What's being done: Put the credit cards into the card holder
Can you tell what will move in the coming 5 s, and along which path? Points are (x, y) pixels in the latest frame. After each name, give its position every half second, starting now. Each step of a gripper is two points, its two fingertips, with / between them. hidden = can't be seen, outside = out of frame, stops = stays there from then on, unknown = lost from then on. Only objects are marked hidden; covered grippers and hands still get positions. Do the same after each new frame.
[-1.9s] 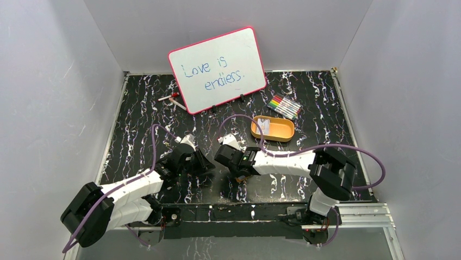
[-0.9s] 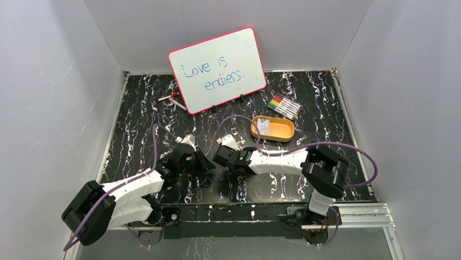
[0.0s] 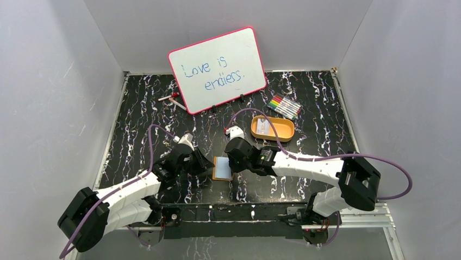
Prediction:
orange card holder: (225, 169) (224, 169) (224, 169) (223, 167) (216, 155) (229, 143) (232, 158) (236, 164) (243, 165) stops
robot's left gripper: (211, 166)/(214, 165) (210, 167)/(212, 165) (208, 167)/(210, 165) (201, 168)/(203, 167) (196, 169)/(198, 167) (189, 161)/(192, 160) (206, 166)/(208, 164) (191, 150)/(194, 149) (204, 159)/(207, 158) (225, 154)/(229, 152) (245, 157)/(252, 157)
robot's right gripper: (230, 164)/(230, 164) (232, 166)/(243, 163) (214, 168)/(233, 161) (225, 171)/(235, 166) (224, 163)/(224, 163) (242, 159)/(242, 159) (245, 171)/(245, 171) (235, 153)/(235, 153) (246, 170)/(246, 170) stops

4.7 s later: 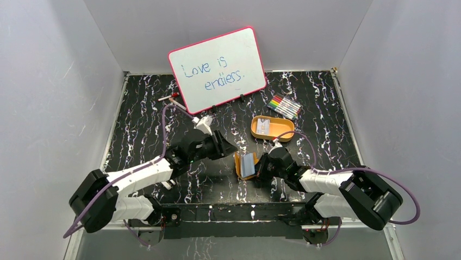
orange card holder: (246, 165) (245, 167) (243, 168) (244, 169) (244, 169) (244, 170) (243, 170) (239, 171) (235, 171) stops
robot's left gripper: (231, 151)/(237, 149) (246, 160)/(253, 159) (238, 165)/(243, 164) (238, 164)/(243, 164) (238, 164)/(243, 164) (238, 164)/(243, 164) (238, 165)/(243, 164) (232, 166)/(236, 165) (223, 165)/(228, 165) (217, 169)/(222, 168) (218, 168)/(222, 168)
robot's right gripper: (249, 171)/(249, 171) (249, 172)/(249, 172) (251, 172)/(255, 173) (251, 157)/(257, 157) (248, 165)/(253, 165) (249, 165)/(256, 164) (246, 168)/(252, 167) (240, 167)/(246, 167) stops

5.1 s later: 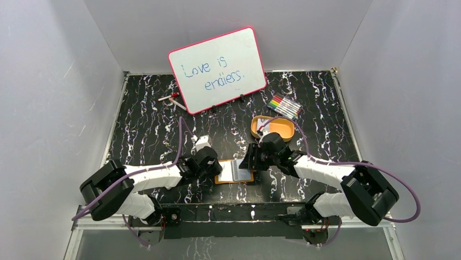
orange card holder: (235, 171) (235, 171) (235, 171) (234, 171) (233, 172) (233, 172) (233, 172) (233, 172) (233, 171) (229, 171) (225, 172)
robot's left gripper: (218, 169)/(221, 168) (218, 169)/(221, 168) (218, 169)/(221, 168) (217, 168)/(220, 168) (218, 168)/(220, 168) (218, 169)/(220, 168) (218, 169)/(220, 168) (218, 169)/(221, 168) (218, 169)/(220, 168) (208, 170)/(211, 170) (204, 172)/(206, 172)
robot's right gripper: (239, 166)/(247, 167) (239, 169)/(247, 170) (237, 170)/(244, 171) (235, 170)/(242, 171) (238, 166)/(246, 167) (239, 169)/(247, 170) (238, 169)/(246, 170) (233, 169)/(240, 169) (226, 169)/(232, 170) (217, 172)/(223, 172) (213, 179)/(219, 176)

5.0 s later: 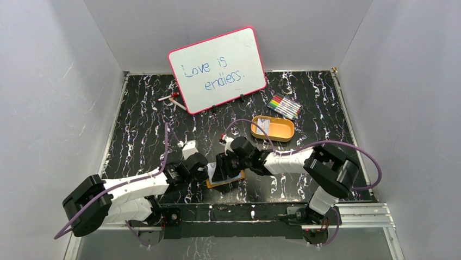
robot's left gripper: (205, 172)/(207, 172) (200, 164)/(203, 164) (213, 168)/(215, 168) (213, 168)/(215, 167) (215, 162)/(217, 162) (221, 161)/(223, 160) (220, 166)/(222, 166) (220, 166)/(222, 166) (221, 166)/(222, 166) (216, 164)/(218, 164) (206, 172)/(208, 172)
robot's right gripper: (212, 179)/(219, 177) (214, 178)/(219, 176) (217, 172)/(222, 170) (229, 172)/(235, 171) (233, 174)/(238, 174) (232, 168)/(240, 168) (231, 171)/(238, 170) (230, 172)/(237, 172) (225, 174)/(232, 174) (227, 169)/(234, 169) (231, 172)/(238, 172)

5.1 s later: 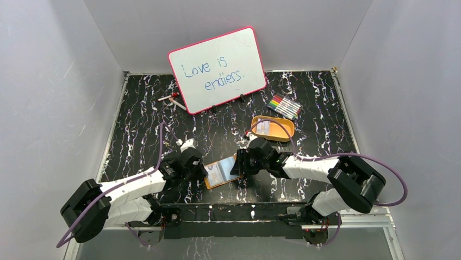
robot's right gripper: (231, 172)/(238, 172) (229, 173)/(235, 173) (226, 171)/(231, 171) (228, 171)/(229, 171) (223, 170)/(223, 170) (218, 176)/(223, 174) (216, 173)/(221, 171) (217, 169)/(223, 167) (218, 170)/(224, 168) (231, 167)/(240, 165) (235, 173)/(241, 173)

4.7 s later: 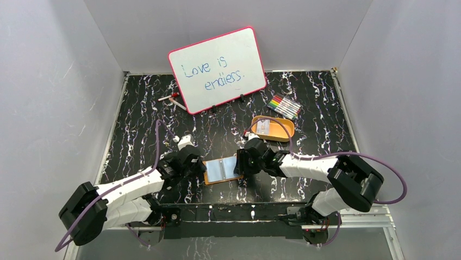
robot's left gripper: (203, 168)/(205, 167) (203, 165)/(206, 164) (194, 153)/(206, 149) (195, 157)/(207, 153) stops
robot's right gripper: (234, 171)/(242, 170) (236, 170)/(245, 170) (269, 108)/(279, 110) (262, 119)/(272, 123) (262, 124)/(270, 127) (265, 126)/(269, 128) (270, 128)/(273, 129) (273, 127)/(276, 128) (269, 127)/(275, 131) (267, 127)/(275, 132) (265, 128)/(270, 131)

